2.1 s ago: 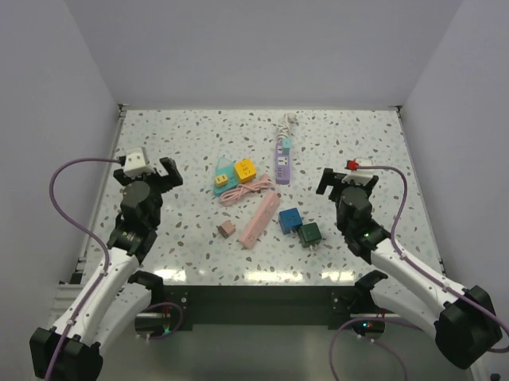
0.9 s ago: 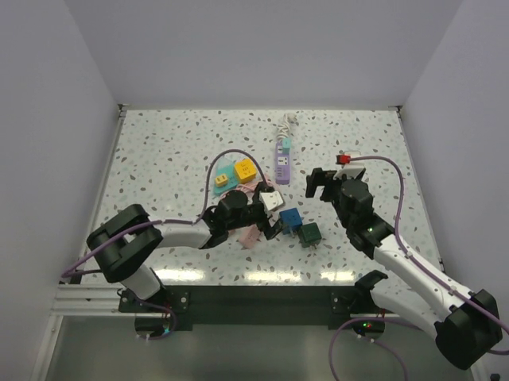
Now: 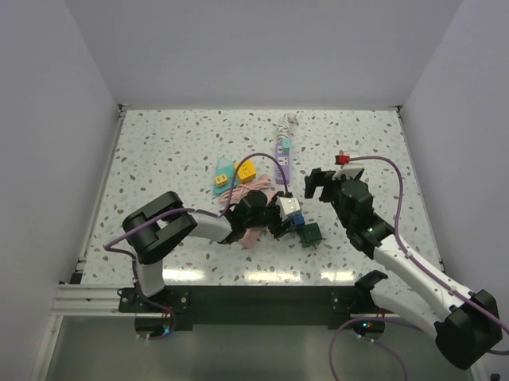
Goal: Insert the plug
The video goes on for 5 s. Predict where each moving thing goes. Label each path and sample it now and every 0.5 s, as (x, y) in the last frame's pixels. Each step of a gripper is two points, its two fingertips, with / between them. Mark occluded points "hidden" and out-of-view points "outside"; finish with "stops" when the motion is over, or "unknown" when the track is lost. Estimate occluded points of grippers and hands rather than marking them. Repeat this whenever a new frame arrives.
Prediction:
blue cube adapter: (293, 220) (283, 223) (271, 206) (266, 199) (266, 196) (274, 189) (277, 191) (277, 194) (277, 194) (276, 193) (278, 197)
robot's left gripper: (291, 210)/(297, 227) (280, 212)/(286, 230) (267, 194)/(275, 214) (263, 189)/(272, 210) (260, 182)/(273, 209) (262, 185)/(276, 215) (272, 194)/(278, 223) (282, 190)/(285, 215) (284, 194)/(286, 214) (276, 188)/(284, 208) (275, 191)/(284, 209)
robot's right gripper: (307, 177)/(335, 175) (299, 178)/(327, 174) (272, 186)/(291, 174) (259, 198)/(270, 187) (260, 194)/(264, 186) (268, 187)/(275, 173) (271, 194)/(277, 175) (272, 199)/(275, 179) (273, 200)/(277, 181) (272, 190)/(284, 173) (276, 180)/(295, 168)

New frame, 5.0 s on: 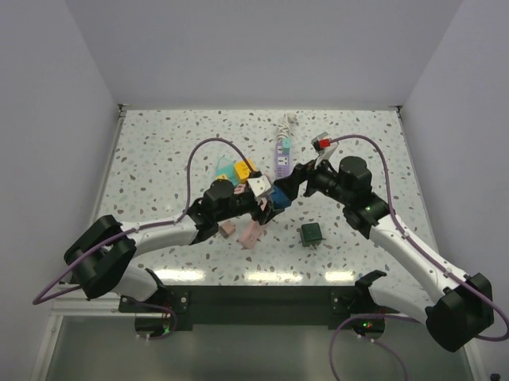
blue cube adapter: (278, 198) (279, 193) (281, 187) (282, 179) (289, 169) (293, 174) (296, 179) (296, 188) (289, 197) (288, 202) (291, 206)
robot's left gripper: (275, 190)/(284, 208) (275, 186)/(285, 204) (271, 184)/(282, 201) (262, 178)/(277, 198) (235, 177)/(257, 195) (243, 200)/(260, 214) (249, 214)/(258, 221) (257, 215)/(257, 215) (260, 212)/(260, 212) (259, 220)/(259, 220) (251, 228)/(251, 228)
robot's right gripper: (276, 181)/(295, 169) (268, 189)/(286, 176) (269, 186)/(283, 178) (275, 173)/(290, 167) (281, 162)/(298, 159) (286, 168)/(303, 166) (291, 171)/(308, 168) (291, 181)/(308, 180) (284, 189)/(300, 188) (283, 193)/(299, 192) (285, 199)/(301, 199)

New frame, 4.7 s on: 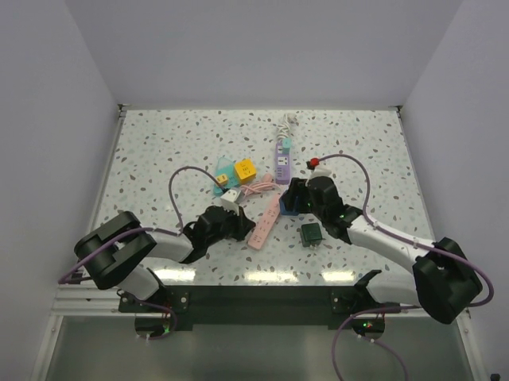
blue cube adapter: (290, 204) (291, 208) (287, 199) (288, 188) (293, 184) (297, 185) (300, 186) (294, 195) (287, 201) (283, 202) (282, 202)
pink power strip: (266, 221) (268, 222) (276, 221) (279, 221) (279, 221) (280, 220) stops
bundled pink cord: (251, 190) (251, 190) (240, 193) (235, 194) (234, 194) (234, 195) (234, 195) (236, 197) stops
robot's left gripper: (255, 223)/(255, 223) (252, 228)/(252, 228) (267, 229)/(267, 229) (266, 231)/(266, 231) (258, 231)/(263, 233) (272, 221)/(282, 225) (274, 220)/(283, 224) (277, 223)/(279, 224) stops
robot's right gripper: (284, 197)/(301, 196) (285, 201)/(302, 201) (279, 193)/(296, 192) (280, 184)/(297, 183) (287, 175)/(305, 175) (293, 174)/(311, 173) (297, 179)/(315, 178) (289, 189)/(306, 187) (280, 198)/(296, 194) (277, 197)/(292, 193) (276, 196)/(292, 193)

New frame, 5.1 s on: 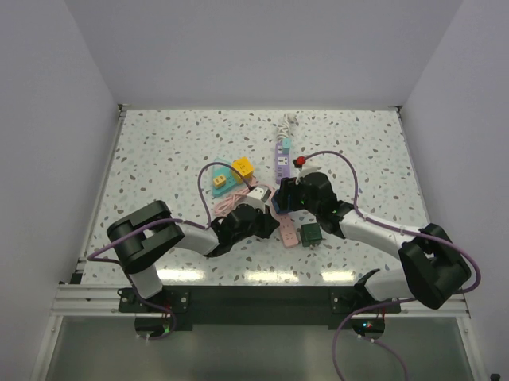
robot's left gripper: (278, 223)/(279, 223) (278, 223)/(278, 223) (278, 223)/(278, 223) (278, 223)/(278, 223) (278, 223)/(278, 223) (278, 223)/(278, 223) (271, 232)/(271, 232) (252, 219)/(253, 220) (242, 215)/(243, 215) stops
robot's right gripper: (276, 196)/(292, 193) (276, 196)/(292, 193) (276, 197)/(292, 193) (276, 199)/(292, 195) (277, 198)/(293, 195) (276, 198)/(293, 196) (273, 199)/(290, 195) (272, 200)/(290, 197) (271, 203)/(288, 201) (268, 206)/(286, 206) (267, 207)/(285, 207)

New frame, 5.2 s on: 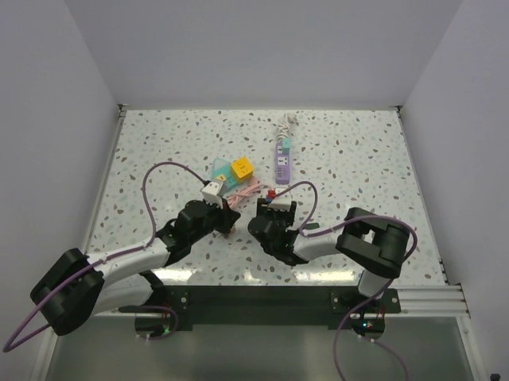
blue cube adapter: (276, 207) (275, 205) (270, 197) (266, 192) stops
dark green cube adapter: (311, 234) (311, 234) hidden (311, 234) (311, 234) (311, 234) (311, 234) (310, 233) (305, 227) (284, 206) (272, 203)
large yellow cube adapter: (243, 168) (242, 168) (236, 166) (230, 164) stops
robot's left gripper: (239, 213)/(239, 213) (238, 214)/(238, 214) (236, 213)/(236, 213) (232, 211)/(238, 213) (228, 209)/(240, 213) (227, 208)/(239, 212) (229, 215)/(241, 219) (230, 216)/(242, 220) (242, 223)/(252, 230) (259, 218)/(271, 226) (259, 210)/(274, 218)
robot's right gripper: (266, 206)/(284, 206) (266, 208)/(284, 207) (259, 199)/(276, 197) (255, 194)/(271, 192) (250, 205)/(273, 198) (263, 202)/(290, 194) (298, 223)/(326, 220) (300, 224)/(327, 222) (298, 222)/(316, 221) (271, 197)/(288, 196) (262, 195)/(279, 193)

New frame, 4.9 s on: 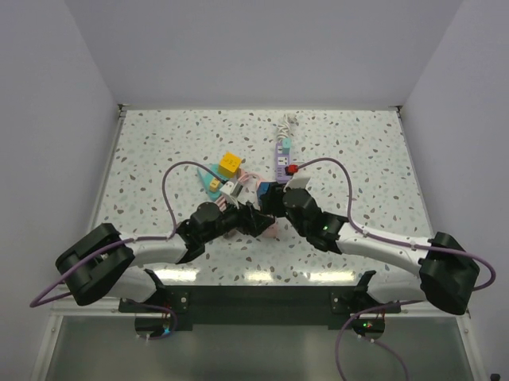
robot's left gripper: (260, 211)/(274, 219) (262, 210)/(274, 216) (268, 215)/(275, 218) (268, 214)/(277, 218) (273, 213)/(278, 215) (278, 217)/(280, 218) (276, 216)/(278, 217) (276, 219)/(278, 220) (273, 212)/(275, 214) (272, 214)/(274, 217) (267, 221)/(269, 224)
robot's right gripper: (263, 196)/(279, 194) (260, 195)/(277, 193) (264, 196)/(280, 194) (262, 193)/(280, 191) (264, 190)/(282, 188) (261, 190)/(279, 188) (261, 190)/(278, 189) (264, 195)/(281, 194) (263, 201)/(291, 195) (281, 186)/(307, 183) (280, 199)/(303, 198)

